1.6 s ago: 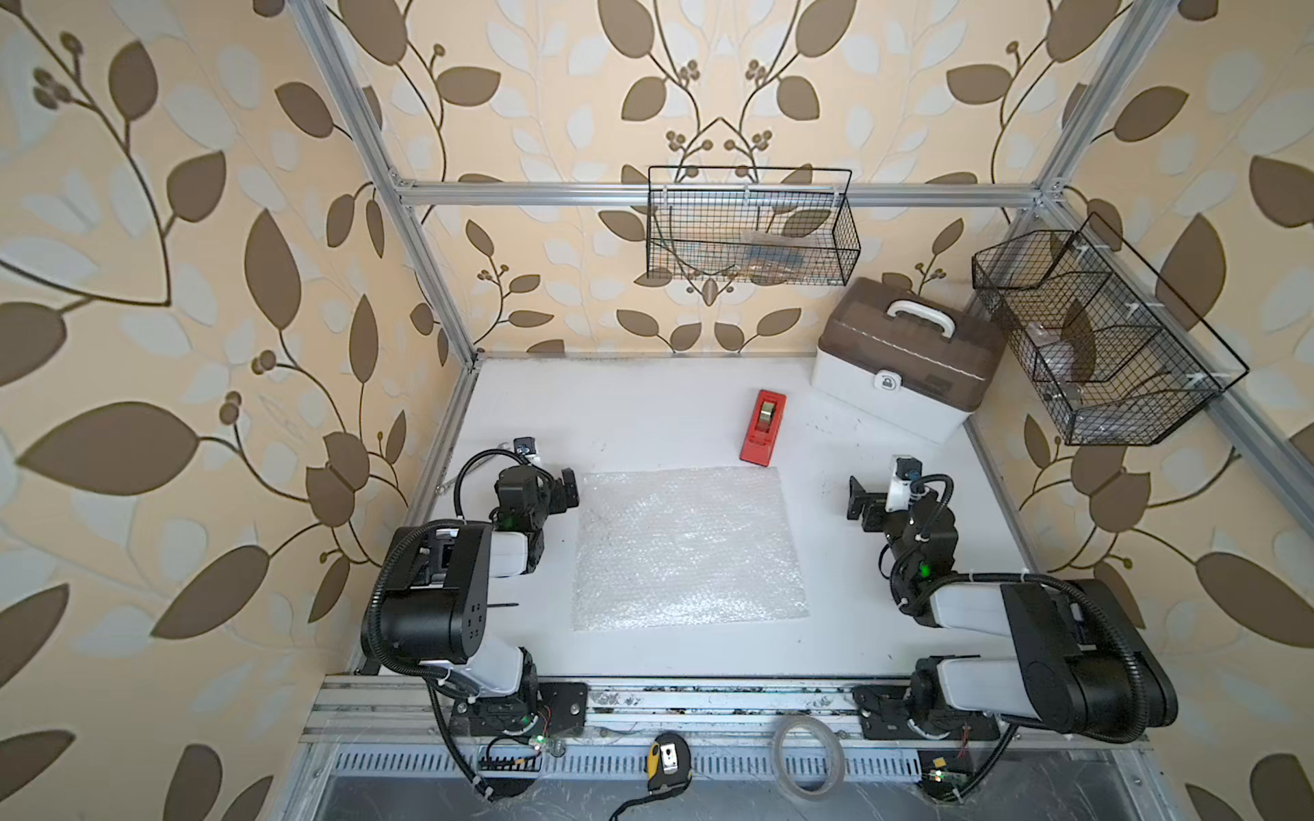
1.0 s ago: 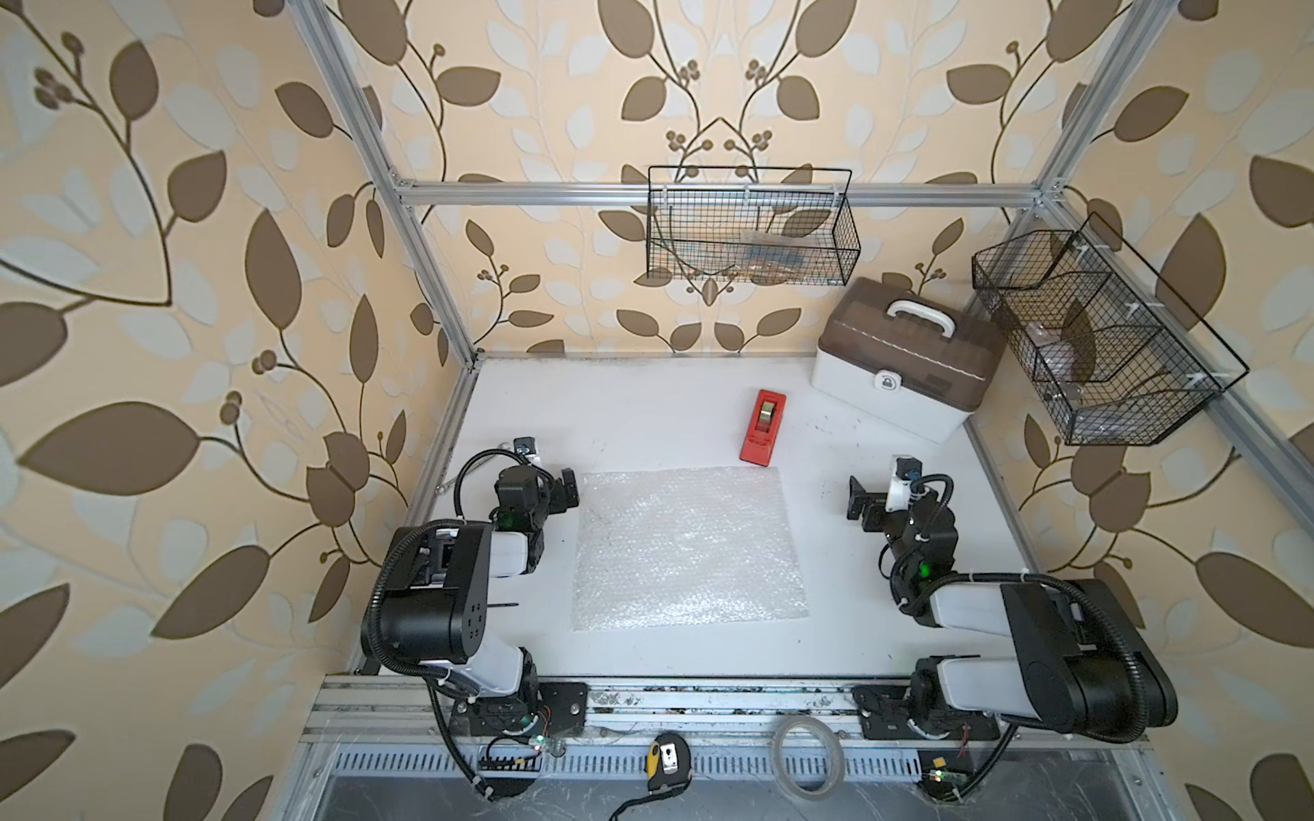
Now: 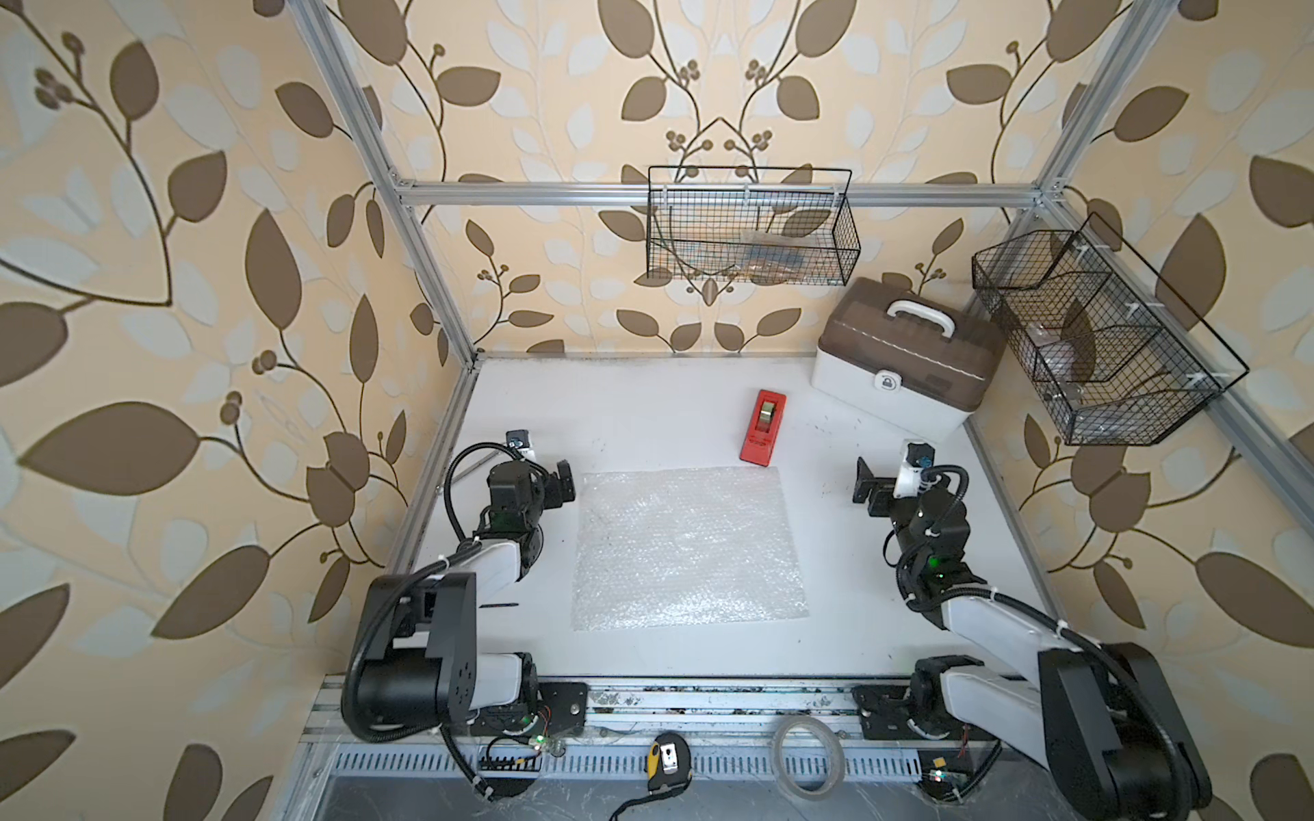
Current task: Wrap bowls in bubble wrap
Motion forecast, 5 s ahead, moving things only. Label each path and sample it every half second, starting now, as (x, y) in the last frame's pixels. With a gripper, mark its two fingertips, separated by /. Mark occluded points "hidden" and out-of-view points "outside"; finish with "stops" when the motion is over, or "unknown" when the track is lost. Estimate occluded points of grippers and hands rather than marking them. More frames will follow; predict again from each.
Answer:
blue patterned bowl: hidden hidden hidden (509, 550) (508, 550) (506, 552) (503, 558) (541, 548) (632, 523) (663, 527) (674, 526)
robot's left gripper: (516, 470)/(565, 464) (513, 456)/(562, 440) (513, 516)/(559, 485) (525, 543)/(563, 517) (523, 557)/(558, 537) (533, 550)/(548, 542) (529, 541)/(532, 540) (555, 526)/(558, 524) (664, 511)/(667, 511) (698, 523)/(701, 523) (698, 524)/(709, 524)
robot's right gripper: (859, 461)/(914, 461) (837, 453)/(889, 455) (756, 517)/(803, 512) (764, 515)/(811, 523) (799, 522)/(845, 536) (801, 532)/(846, 546) (800, 537)/(846, 550) (803, 538)/(848, 553) (813, 536)/(857, 554) (811, 539)/(856, 556) (794, 546)/(838, 559)

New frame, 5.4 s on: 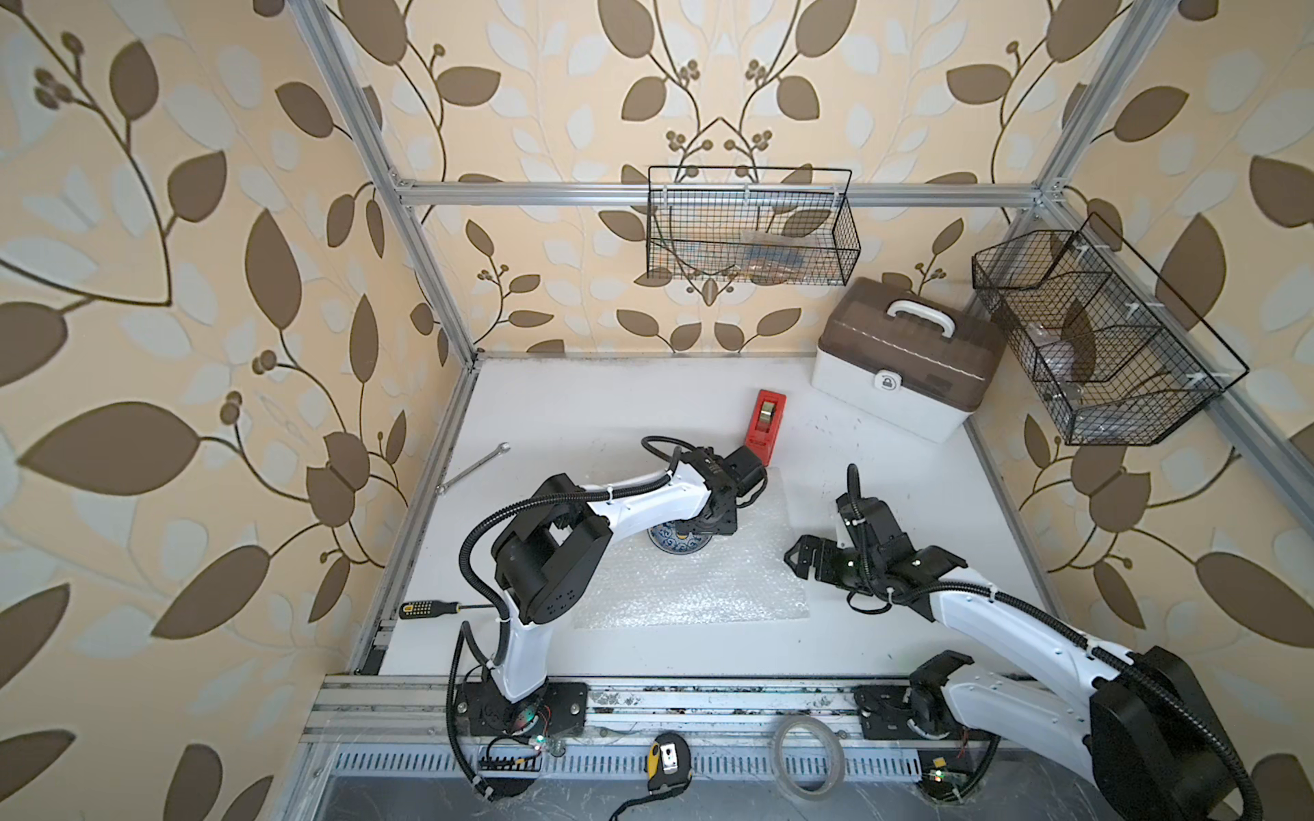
bubble wrap sheet: (686, 546) (686, 546) (686, 546) (684, 546) (676, 544) (653, 538) stops
robot's left gripper: (691, 522)/(718, 523) (677, 495)/(729, 495) (617, 508)/(672, 503) (583, 520)/(638, 505) (575, 519)/(631, 503) (578, 529)/(632, 514) (580, 531)/(633, 515) (541, 530)/(592, 509) (544, 513)/(592, 495) (564, 495)/(606, 481) (584, 488)/(607, 479)
robot's right gripper: (786, 559)/(830, 571) (774, 581)/(819, 591) (768, 594)/(807, 603) (764, 590)/(784, 595) (749, 566)/(750, 566) (691, 525)/(692, 525) (666, 513)/(667, 513) (669, 520)/(675, 520) stops

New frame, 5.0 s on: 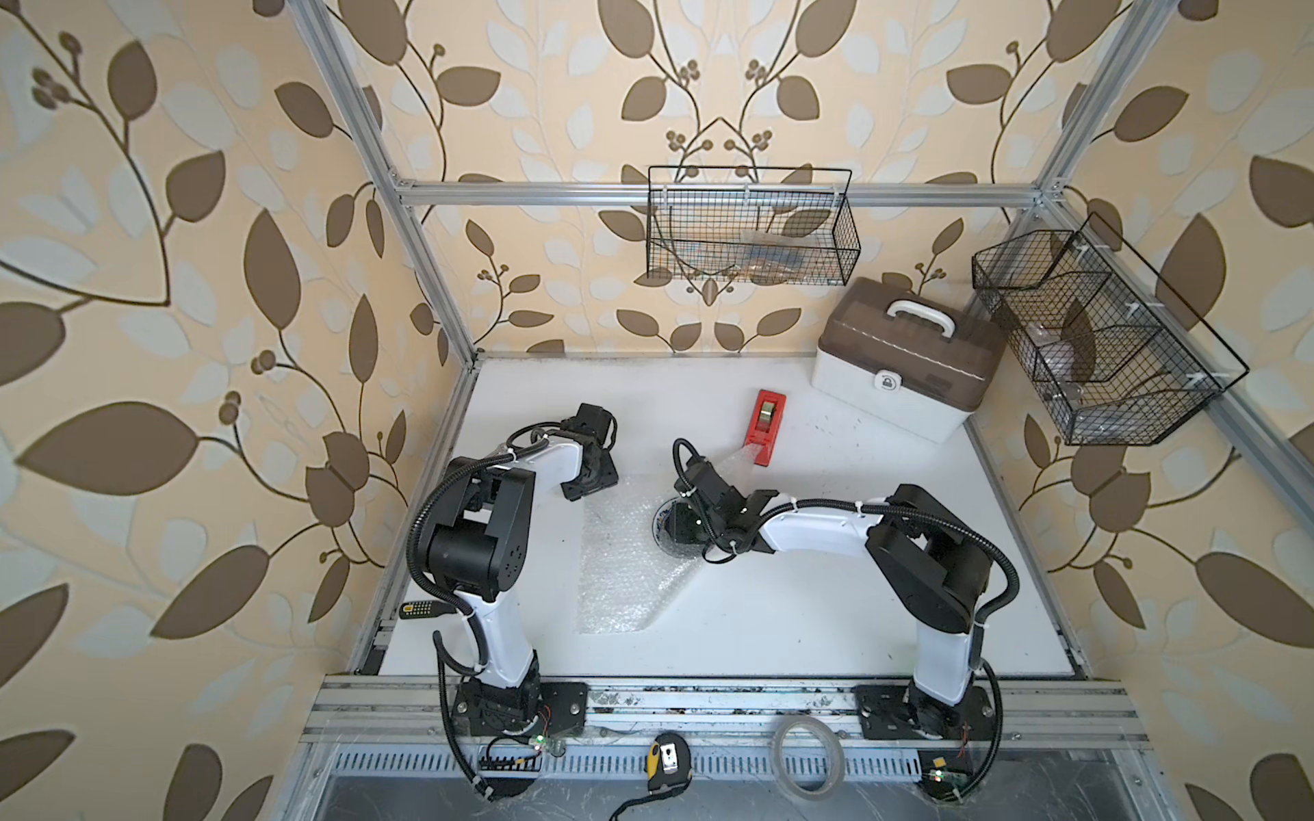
bubble wrap sheet: (649, 538) (652, 540) (657, 542) (662, 543) (665, 542) (665, 544) stops
robot's left gripper: (584, 488)/(607, 479) (602, 498)/(603, 498) (605, 500)/(606, 500) (605, 506)/(606, 506) (609, 507)/(610, 507) (629, 506)/(631, 506) (680, 527)/(681, 527) (692, 536)/(693, 535) stops
robot's right gripper: (667, 525)/(683, 525) (664, 521)/(687, 523) (674, 508)/(699, 510) (712, 523)/(739, 528) (705, 543)/(725, 546) (702, 538)/(712, 540) (702, 535)/(709, 537) (705, 530)/(723, 535) (699, 523)/(724, 531) (691, 521)/(715, 529) (696, 531)/(707, 534)

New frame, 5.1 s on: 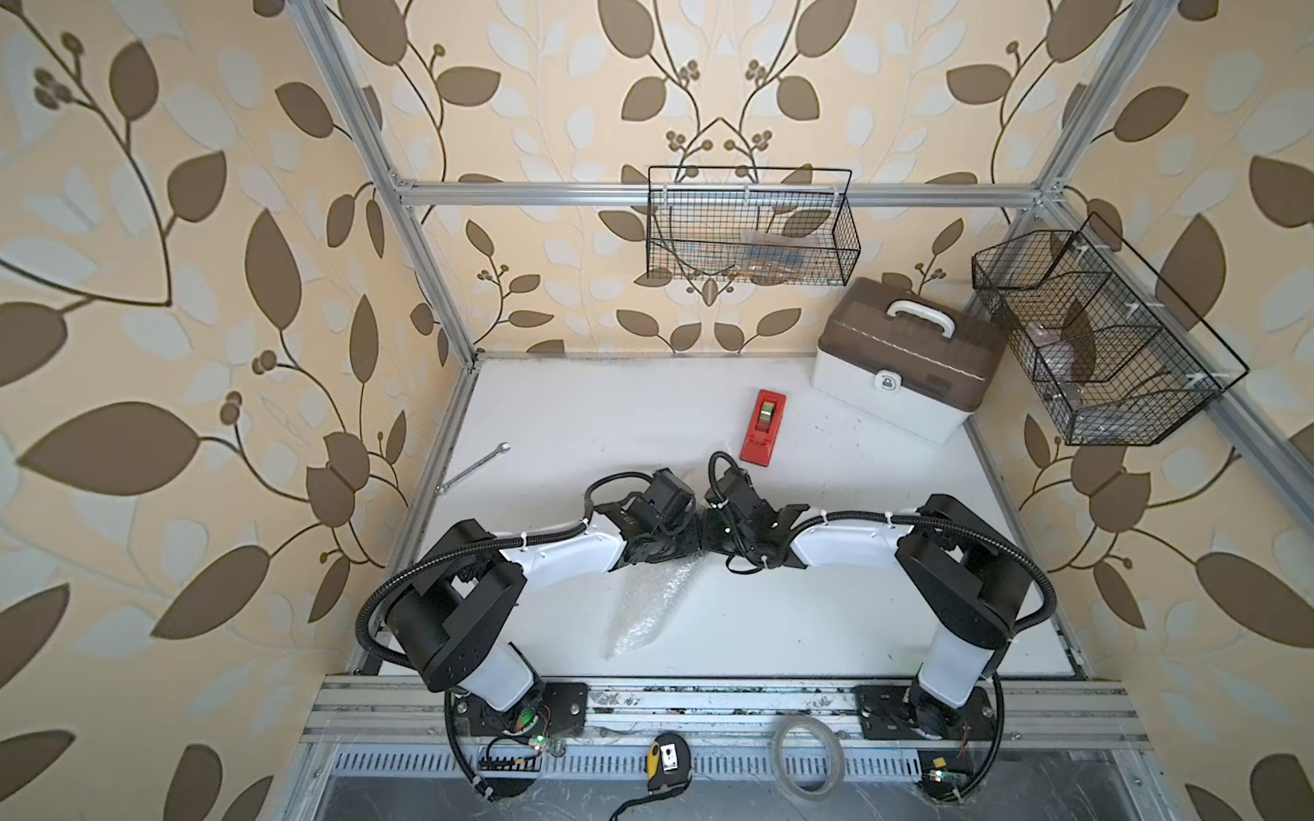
robot's left gripper: (695, 541)/(697, 540) (664, 531)/(694, 526) (616, 511)/(654, 502) (644, 526)/(668, 522) (657, 530)/(662, 529) stops
robot's right gripper: (698, 532)/(705, 534) (699, 531)/(703, 532) (695, 530)/(698, 530) (694, 529)/(697, 530) (695, 526)/(700, 527) (694, 499)/(719, 505) (725, 478)/(750, 490) (697, 479)/(720, 495) (690, 452)/(710, 471) (686, 456)/(694, 463) (667, 465)/(671, 467)

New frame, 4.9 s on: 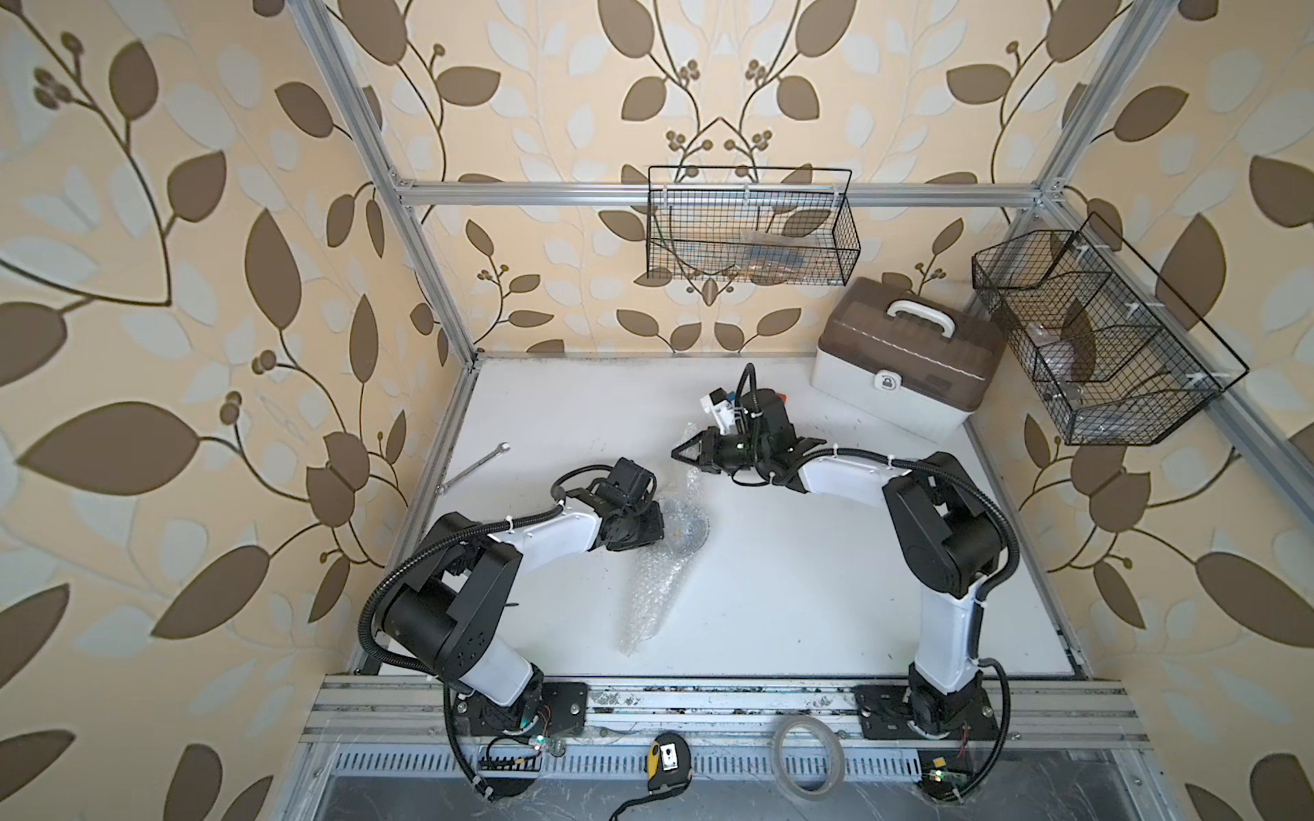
robot's right gripper: (672, 454)/(676, 455) (663, 510)/(665, 511) (663, 529)/(666, 529) (662, 541)/(666, 540) (660, 541)/(664, 541) (660, 542)/(663, 541) (659, 542)/(663, 541) (660, 534)/(667, 533) (666, 533)/(681, 530) (674, 524)/(691, 522) (674, 533)/(682, 532)

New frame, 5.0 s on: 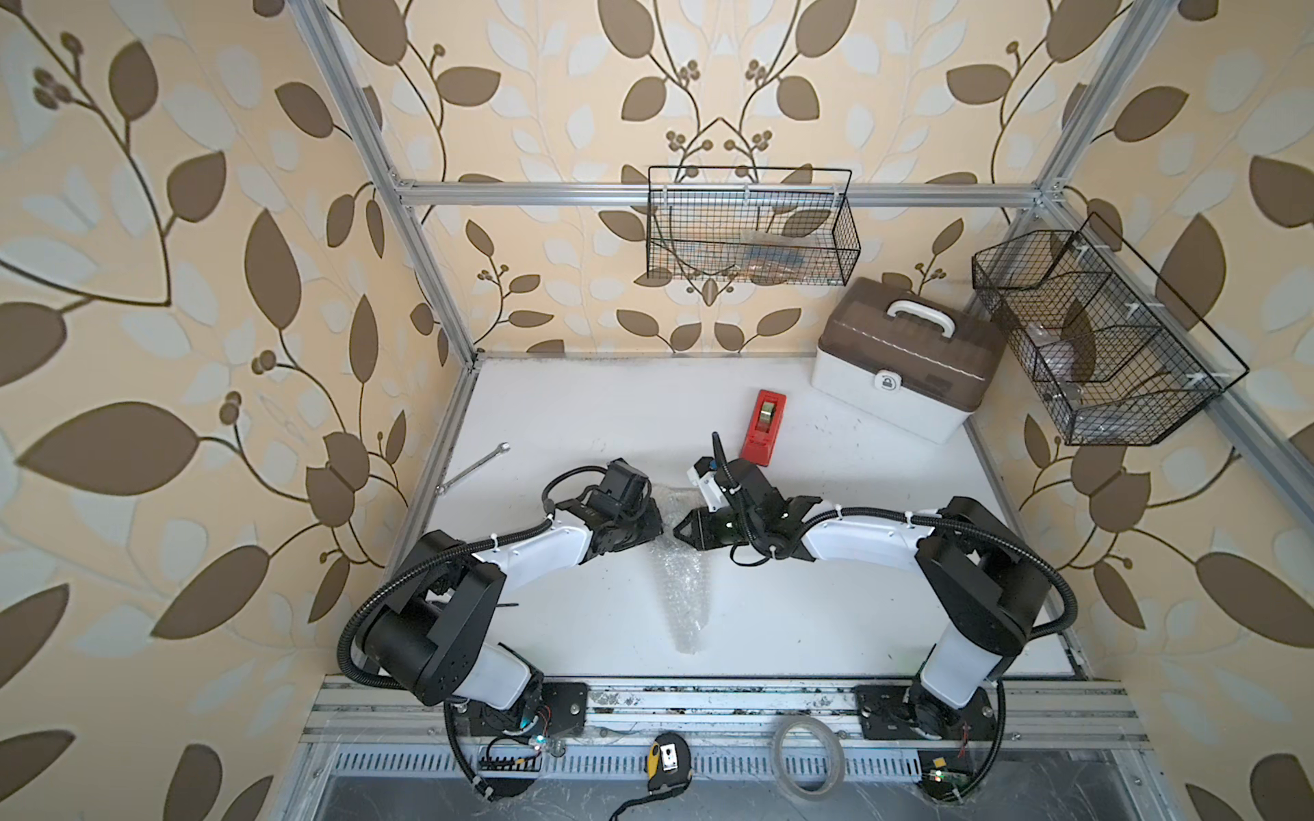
blue patterned bowl: (667, 519) (667, 519) (667, 519) (667, 519) (667, 519) (666, 515) (665, 512) (655, 512) (641, 516) (619, 520) (614, 521)
bubble wrap sheet: (676, 554) (676, 556) (676, 556) (676, 556) (676, 556) (685, 551) (687, 546) (679, 543) (667, 545) (655, 541) (653, 538)
robot's left gripper: (651, 524)/(654, 523) (636, 524)/(657, 515) (629, 528)/(659, 515) (630, 526)/(664, 511) (642, 517)/(663, 506) (657, 519)/(664, 516) (654, 518)/(660, 515) (633, 523)/(638, 520) (621, 529)/(625, 527) (595, 547)/(598, 543) (595, 552)/(598, 547)
robot's right gripper: (674, 533)/(682, 532) (669, 538)/(675, 537) (668, 538)/(673, 536) (668, 538)/(673, 537) (667, 537)/(672, 536) (666, 531)/(671, 529) (679, 523)/(694, 520) (699, 516)/(718, 514) (692, 529)/(710, 528) (678, 586)/(702, 583) (669, 589)/(694, 596)

